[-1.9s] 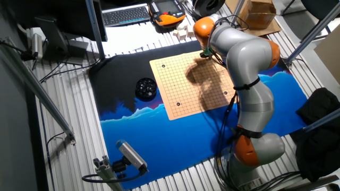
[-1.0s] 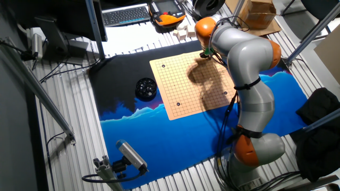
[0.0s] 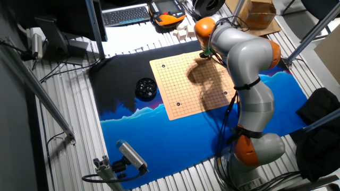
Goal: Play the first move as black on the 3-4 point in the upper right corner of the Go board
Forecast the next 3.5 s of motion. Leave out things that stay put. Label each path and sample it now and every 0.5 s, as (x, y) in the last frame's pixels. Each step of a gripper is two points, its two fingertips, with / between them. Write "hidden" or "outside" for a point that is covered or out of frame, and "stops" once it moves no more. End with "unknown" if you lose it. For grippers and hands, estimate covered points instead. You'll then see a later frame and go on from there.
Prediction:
gripper: (208, 58)/(209, 57) (207, 58)/(209, 57) (207, 58)/(208, 58) (207, 58)/(207, 58) (207, 57)/(207, 57) (210, 54)/(210, 54) (213, 50)/(213, 50) (216, 45)/(216, 45)

